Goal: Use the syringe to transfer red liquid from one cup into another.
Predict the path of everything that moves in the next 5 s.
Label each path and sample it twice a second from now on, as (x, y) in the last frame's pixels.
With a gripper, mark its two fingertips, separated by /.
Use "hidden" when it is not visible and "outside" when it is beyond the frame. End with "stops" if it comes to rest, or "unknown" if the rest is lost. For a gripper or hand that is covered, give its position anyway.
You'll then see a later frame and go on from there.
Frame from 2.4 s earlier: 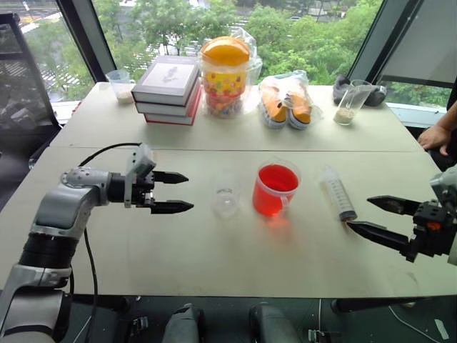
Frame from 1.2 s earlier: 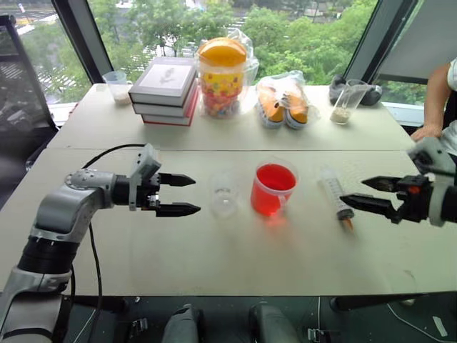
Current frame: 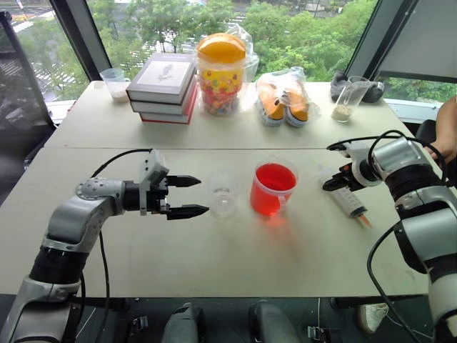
clear plastic syringe with orange tip: (345, 196) (330, 110) (291, 127) (281, 144) (278, 147) (278, 147) (281, 146) (285, 140) (286, 132) (287, 124) (272, 96)
left gripper: (201, 182)/(209, 209) (205, 165)/(211, 192) (217, 152)/(223, 180) (251, 126)/(256, 156) (281, 118)/(287, 152) (291, 121)/(294, 135) (296, 120)/(298, 123) (291, 114)/(293, 121) (270, 114)/(273, 129) (248, 114)/(253, 138) (225, 95)/(233, 119)
right gripper: (322, 188)/(331, 178) (318, 96)/(333, 92) (277, 118)/(300, 115) (266, 137)/(291, 131) (262, 144)/(287, 137) (262, 145)/(287, 138) (265, 144)/(290, 138) (267, 141)/(292, 135) (268, 134)/(293, 128) (269, 127)/(295, 121) (253, 101)/(280, 93)

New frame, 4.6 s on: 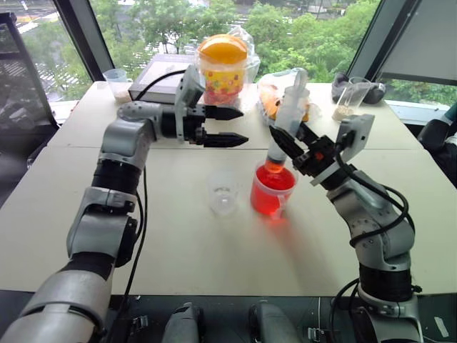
clear plastic syringe with orange tip: (287, 123) (267, 102) (239, 133) (227, 151) (228, 146) (230, 149) (227, 154) (224, 159) (223, 159) (226, 148) (292, 70)
left gripper: (243, 114)/(249, 139) (224, 92)/(232, 116) (216, 77)/(226, 102) (221, 80)/(229, 105) (222, 88)/(228, 114) (231, 89)/(235, 116) (232, 100)/(235, 119) (231, 116)/(232, 124) (228, 121)/(229, 125) (190, 119)/(197, 143) (209, 138)/(216, 162)
right gripper: (269, 126)/(295, 119) (248, 107)/(274, 98) (222, 137)/(246, 127) (211, 156)/(233, 146) (212, 149)/(234, 138) (214, 152)/(236, 141) (211, 153)/(233, 143) (209, 155)/(230, 145) (207, 154)/(228, 143) (211, 142)/(233, 133) (281, 50)/(297, 48)

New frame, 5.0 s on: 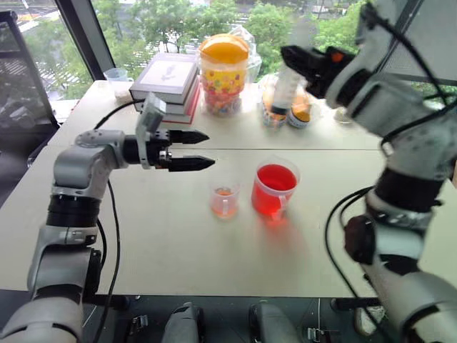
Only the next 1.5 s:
clear plastic syringe with orange tip: (292, 70) (306, 121) (320, 173) (328, 204)
left gripper: (209, 138)/(216, 162) (213, 146)/(219, 171) (216, 154)/(222, 180) (218, 159)/(224, 186)
right gripper: (281, 50)/(297, 48) (295, 98)/(308, 95) (309, 146)/(318, 142) (317, 175)/(325, 170)

